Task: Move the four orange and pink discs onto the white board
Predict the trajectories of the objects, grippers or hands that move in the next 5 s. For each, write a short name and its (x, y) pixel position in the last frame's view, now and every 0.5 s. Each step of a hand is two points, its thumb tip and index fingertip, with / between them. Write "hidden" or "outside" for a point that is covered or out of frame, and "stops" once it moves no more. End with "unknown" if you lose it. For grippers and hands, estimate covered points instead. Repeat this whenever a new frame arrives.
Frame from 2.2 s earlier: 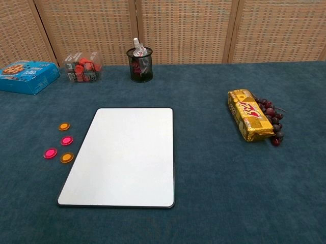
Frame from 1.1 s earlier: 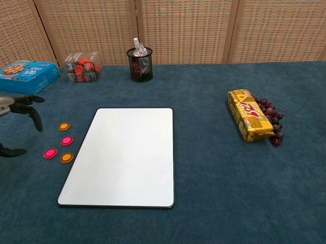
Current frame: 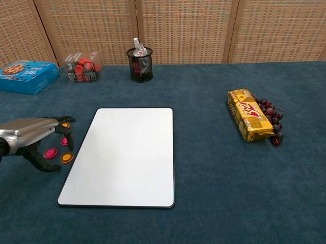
orange disc: (67, 158) (64, 160) (86, 158) (122, 170) (124, 175) stops
pink disc: (67, 140) (67, 140) (67, 140) hidden (67, 140) (67, 140) (67, 140) (67, 140) (64, 140) (79, 137) (101, 142)
silver and black robot hand: (60, 167)/(71, 149) (62, 167)/(68, 155) (84, 166)/(90, 152) (109, 169)/(121, 140) (81, 148)/(98, 111) (61, 138)/(73, 119) (58, 144)/(69, 128) (61, 148)/(70, 133) (62, 148)/(68, 135) (77, 144)/(82, 131) (95, 147)/(106, 116)

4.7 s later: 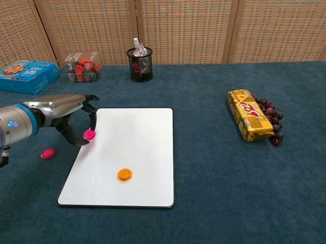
pink disc: (89, 134) (108, 147) stops
pink disc: (47, 154) (47, 154) (47, 154) (47, 154) (47, 154) (44, 152) (77, 141) (86, 146) stops
silver and black robot hand: (88, 142)/(93, 129) (100, 150)/(116, 107) (44, 151)/(56, 133) (35, 161)/(47, 141) (44, 162)/(54, 146) (43, 160)/(47, 146) (75, 149)/(80, 136) (83, 150)/(94, 128) (66, 135)/(80, 103) (57, 132)/(69, 108) (56, 132)/(64, 118)

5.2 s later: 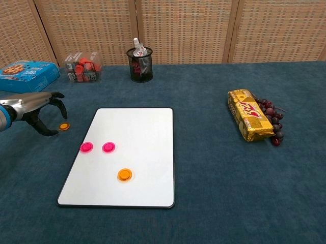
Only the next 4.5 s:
orange disc: (64, 127) (64, 127) (66, 129) (62, 126) (79, 138) (92, 160) (98, 172) (99, 177) stops
silver and black robot hand: (58, 132)/(66, 118) (59, 134)/(65, 121) (62, 134)/(67, 125) (58, 131)/(61, 122) (75, 145)/(80, 133) (86, 166)/(93, 154) (93, 175)/(100, 163) (88, 167)/(98, 154) (82, 157)/(94, 140) outside

